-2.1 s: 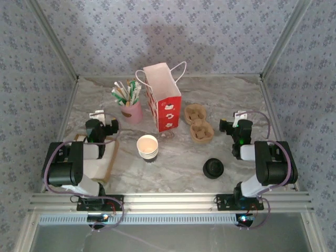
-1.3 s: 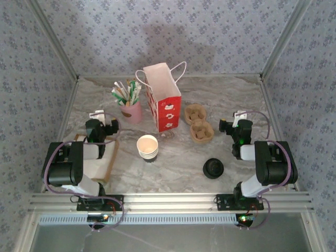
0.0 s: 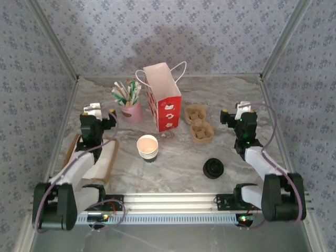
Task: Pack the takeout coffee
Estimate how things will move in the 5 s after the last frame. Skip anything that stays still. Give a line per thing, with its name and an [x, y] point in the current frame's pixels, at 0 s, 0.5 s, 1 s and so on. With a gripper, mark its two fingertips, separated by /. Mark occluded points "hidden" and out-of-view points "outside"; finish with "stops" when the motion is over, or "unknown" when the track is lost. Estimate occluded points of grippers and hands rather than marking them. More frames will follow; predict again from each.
paper coffee cup: [148, 146] [148, 146] [148, 146] [148, 146] [148, 146] [148, 146] [148, 146] [147, 146] [149, 142] [161, 129] [169, 139]
robot's left gripper: [91, 113]/[110, 111] [80, 115]/[100, 107] [96, 146]/[110, 135] [117, 155]/[126, 146] [124, 157]/[130, 150] [128, 159]/[133, 152] [128, 158]/[133, 151] [128, 159]/[133, 152] [128, 159]/[133, 152] [121, 149]/[129, 142] [135, 144]/[152, 141]
robot's right gripper: [225, 110]/[245, 111] [233, 103]/[253, 109] [210, 115]/[226, 120] [174, 121]/[191, 120] [159, 133]/[166, 131] [155, 139]/[160, 137] [155, 141]/[158, 139] [156, 140]/[156, 139] [156, 136]/[156, 136] [172, 124]/[172, 124] [190, 144]/[190, 144]

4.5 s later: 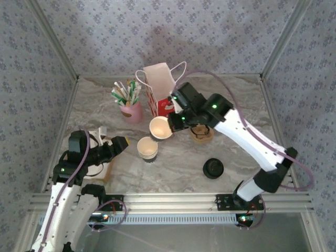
paper coffee cup: [161, 129] [169, 139] [177, 150] [181, 154] stops
robot's left gripper: [121, 149]/[129, 142] [135, 144]/[151, 141] [149, 140]/[167, 142] [151, 139]/[169, 143] [164, 137]/[181, 144] [176, 146]/[193, 156] [175, 148]/[191, 158] stops
robot's right gripper: [171, 124]/[171, 124] [190, 144]/[190, 144] [192, 152]/[192, 152] [185, 152]/[199, 151] [203, 145]/[224, 147] [209, 157]/[228, 161] [207, 162]/[224, 166] stops

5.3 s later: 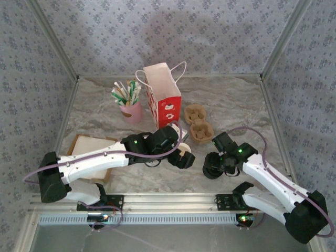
black plastic lid: [213, 167] [213, 166] [212, 162] [210, 155] [200, 151] [184, 150] [183, 151] stops
robot's left gripper: [176, 148]/[192, 158] [176, 148]/[192, 158] [175, 149]/[191, 159] [167, 143]/[184, 153] [148, 142]/[164, 150] [141, 146]/[157, 155] [141, 149]/[157, 158] [142, 149]/[157, 158] stops
robot's right gripper: [208, 164]/[222, 168] [208, 165]/[222, 168] [209, 165]/[223, 169] [208, 153]/[222, 156] [193, 150]/[207, 150] [178, 149]/[192, 146] [174, 151]/[188, 147] stops

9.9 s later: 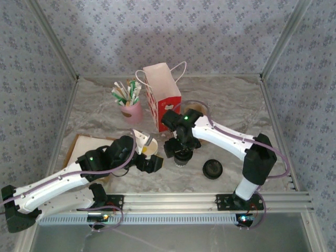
paper coffee cup: [182, 156] [184, 157] [187, 157] [187, 157] [188, 156] [189, 156] [189, 156] [189, 156] [189, 155] [190, 156] [191, 157]
black plastic lid: [183, 153] [185, 153] [187, 155] [187, 155] [188, 155] [189, 154] [190, 152] [190, 152] [189, 151] [190, 153] [192, 154]
robot's left gripper: [147, 150]/[162, 159] [147, 150]/[162, 158] [151, 149]/[156, 151] [153, 144]/[159, 144] [164, 143]/[168, 143] [166, 144]/[170, 143] [161, 140]/[166, 140] [156, 141]/[162, 141] [156, 143]/[162, 143] [156, 143]/[162, 143] [160, 144]/[166, 144]
robot's right gripper: [172, 155]/[190, 149] [174, 156]/[192, 150] [176, 160]/[194, 151] [175, 160]/[190, 147] [179, 163]/[192, 148] [179, 159]/[192, 146] [186, 145]/[192, 142] [189, 146]/[191, 146] [185, 146]/[186, 146] [185, 147]/[186, 146] [186, 148]/[191, 147]

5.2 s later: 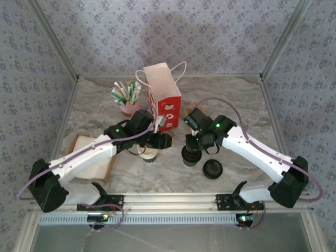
robot's left gripper: [165, 142]/[172, 143] [178, 145]/[184, 146] [180, 148]/[185, 149] [181, 149]/[186, 149] [182, 149]/[186, 149] [182, 149]/[186, 149] [182, 149]/[186, 149] [178, 145]/[184, 146] [162, 135]/[177, 137] [141, 137]/[158, 141] [136, 143]/[154, 145]
robot's right gripper: [190, 147]/[195, 146] [193, 153]/[197, 152] [193, 153]/[197, 153] [193, 153]/[197, 153] [192, 154]/[197, 153] [193, 158]/[196, 158] [193, 158]/[195, 158] [190, 150]/[199, 149] [194, 141]/[215, 139] [190, 141]/[210, 138] [182, 149]/[202, 144]

